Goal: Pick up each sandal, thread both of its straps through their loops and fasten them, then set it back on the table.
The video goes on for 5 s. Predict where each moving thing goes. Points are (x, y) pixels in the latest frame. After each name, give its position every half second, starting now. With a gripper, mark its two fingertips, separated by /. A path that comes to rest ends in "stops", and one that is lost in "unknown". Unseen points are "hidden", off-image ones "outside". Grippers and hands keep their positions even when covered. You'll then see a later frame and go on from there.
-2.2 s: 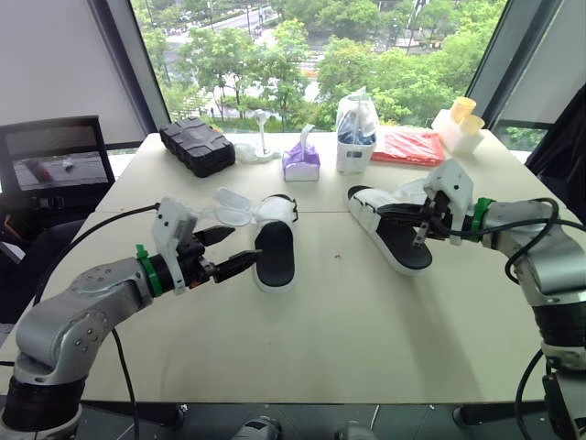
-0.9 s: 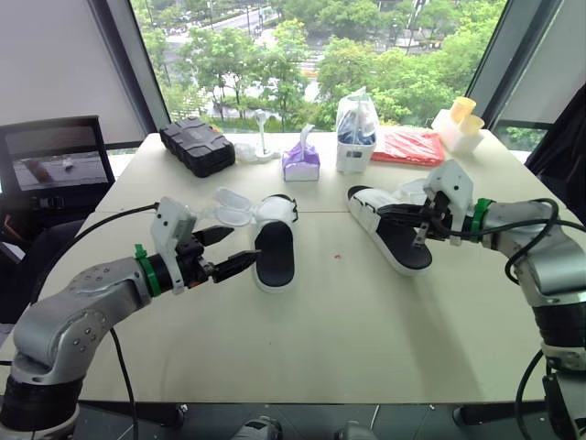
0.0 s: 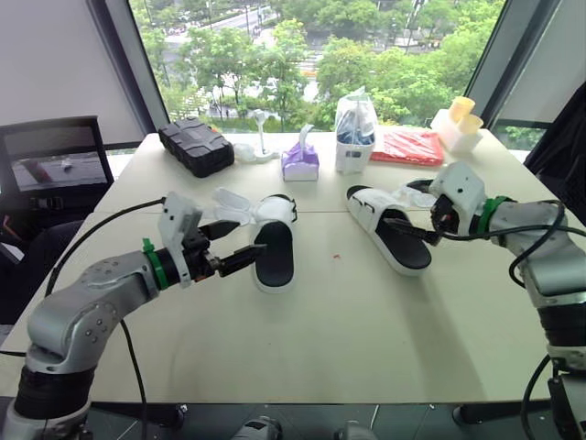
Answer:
white sandal with black insole: (390, 228) (383, 226) (383, 226) (380, 226) (374, 226) (370, 246) (364, 298) (362, 300) stops
left gripper: (240, 223)/(267, 246) (244, 225)/(271, 247) (242, 226)/(269, 249) (239, 226)/(266, 249) (238, 228)/(266, 251) (246, 230)/(273, 252) (253, 232)/(279, 255) (257, 237)/(281, 263) (271, 255)/(288, 290) (302, 287)/(308, 291) (309, 298)/(315, 303)
right gripper: (383, 220)/(407, 184) (389, 225)/(404, 189) (376, 225)/(389, 180) (367, 216)/(374, 185) (360, 214)/(361, 197) (351, 240)/(347, 227) (346, 294)/(339, 282) (353, 296)/(343, 278) (389, 302)/(372, 265) (384, 253)/(394, 209) (385, 237)/(403, 198)

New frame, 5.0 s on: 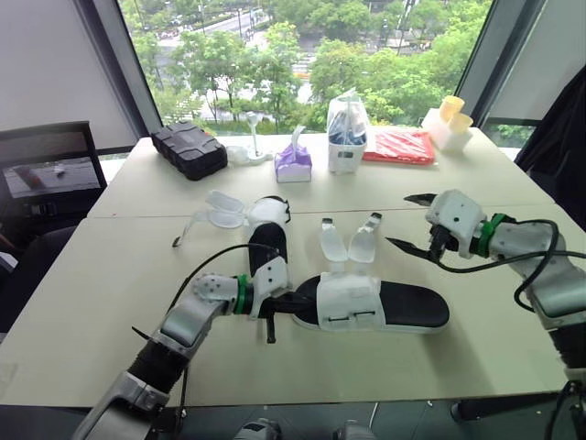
white sandal with black insole: (365, 302) (369, 304) (369, 304) (369, 304) (369, 304) (370, 303) (371, 304) (372, 305) (373, 305) (380, 313) (382, 315)
left gripper: (309, 298)/(315, 303) (319, 310)/(320, 314) (319, 310)/(320, 314) (317, 311)/(319, 315) (318, 311)/(320, 316) (320, 312)/(321, 316) stops
right gripper: (385, 237)/(403, 198) (370, 236)/(377, 234) (350, 233)/(364, 246) (341, 218)/(357, 233) (333, 216)/(344, 227) (325, 222)/(328, 225) (351, 282)/(343, 267) (376, 342)/(359, 310) (401, 365)/(382, 315) (403, 366)/(398, 331) (397, 390)/(394, 359)

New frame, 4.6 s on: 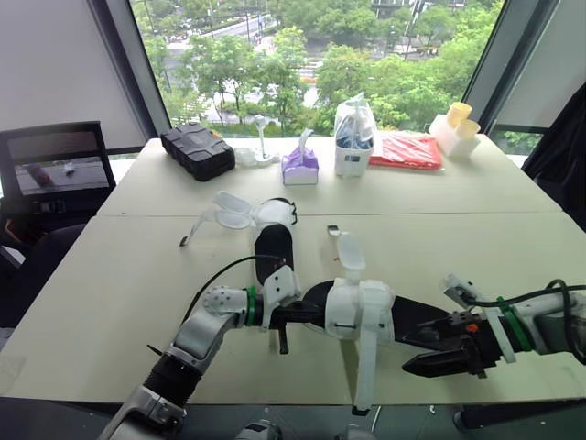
white sandal with black insole: (382, 315) (382, 315) (382, 315) (382, 315) (383, 315) (384, 317) (385, 318) (385, 318) (385, 318) (387, 321) (390, 327)
right gripper: (402, 368)/(400, 337) (396, 396)/(392, 364) (360, 389)/(369, 362) (343, 379)/(350, 368) (356, 333)/(360, 331) (363, 302)/(367, 301) (362, 283)/(366, 282) (353, 274)/(357, 273) (356, 291)/(360, 290) (364, 298)/(368, 297) (363, 303)/(367, 302)

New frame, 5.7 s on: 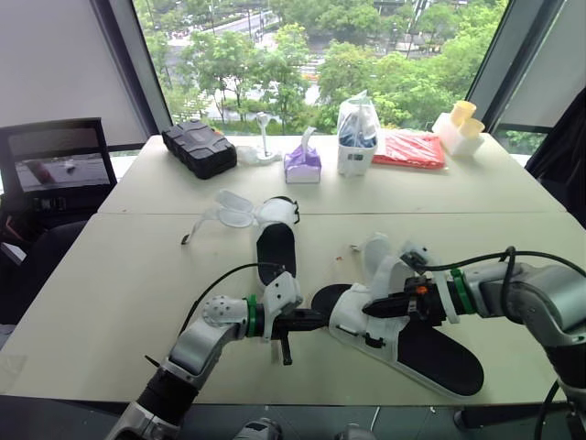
white sandal with black insole: (394, 336) (394, 336) (394, 336) (395, 335) (397, 336) (396, 335) (388, 314) stops
right gripper: (362, 310)/(365, 308) (358, 312)/(362, 310) (357, 322)/(361, 319) (386, 328)/(399, 297) (402, 396)/(407, 360) (365, 386)/(379, 356) (357, 368)/(375, 343) (363, 351)/(370, 344) (368, 368)/(373, 360) (373, 384)/(377, 376) (379, 411)/(382, 404)

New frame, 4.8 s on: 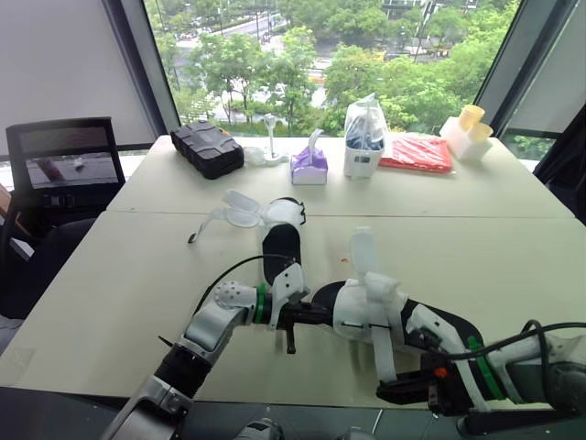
left gripper: (332, 314)/(333, 319) (331, 324)/(331, 329) (333, 326)/(334, 331) stops
right gripper: (376, 394)/(379, 386) (383, 437)/(385, 431) (390, 370)/(391, 364) (364, 324)/(368, 319) (365, 292)/(374, 284) (366, 261)/(380, 249) (366, 254)/(381, 238) (366, 263)/(379, 243) (356, 254)/(366, 242) (340, 256)/(346, 252) (318, 241)/(324, 240)

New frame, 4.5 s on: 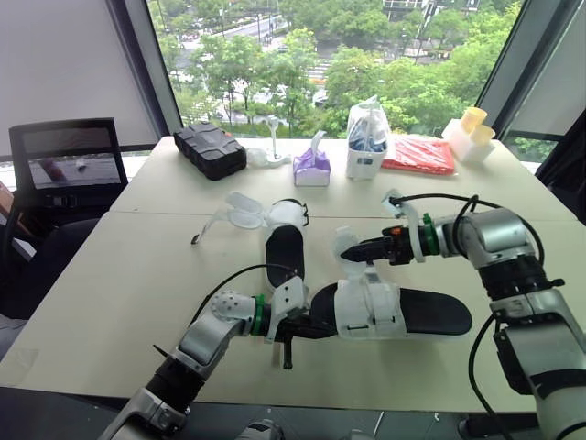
right gripper: (340, 256)/(346, 252) (318, 241)/(324, 240) (302, 228)/(307, 228) (307, 217)/(312, 217) (320, 232)/(324, 232) (330, 296)/(332, 294) (347, 331)/(344, 322) (378, 360)/(365, 333) (409, 390)/(386, 344) (404, 396)/(391, 351) (398, 399)/(394, 358)

